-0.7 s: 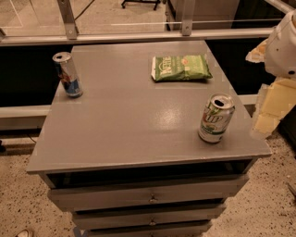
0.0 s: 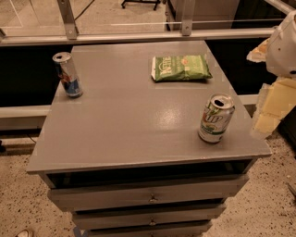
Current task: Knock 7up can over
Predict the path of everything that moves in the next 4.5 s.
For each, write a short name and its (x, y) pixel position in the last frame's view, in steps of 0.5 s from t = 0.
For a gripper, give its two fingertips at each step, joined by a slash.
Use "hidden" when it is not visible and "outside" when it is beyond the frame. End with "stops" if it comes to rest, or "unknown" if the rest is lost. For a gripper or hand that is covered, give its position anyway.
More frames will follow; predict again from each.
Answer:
7up can: (216, 118) (216, 118) (216, 118) (213, 116) (203, 111) (193, 106) (182, 103) (170, 102) (166, 101) (166, 101)
robot gripper: (257, 135)/(248, 57) (256, 141)/(254, 66) (250, 143)/(253, 75) (235, 143)/(242, 81) (210, 138)/(216, 81) (185, 134)/(191, 81) (164, 125)/(170, 72) (145, 113)/(151, 58) (161, 107)/(167, 48) (200, 104)/(206, 42)

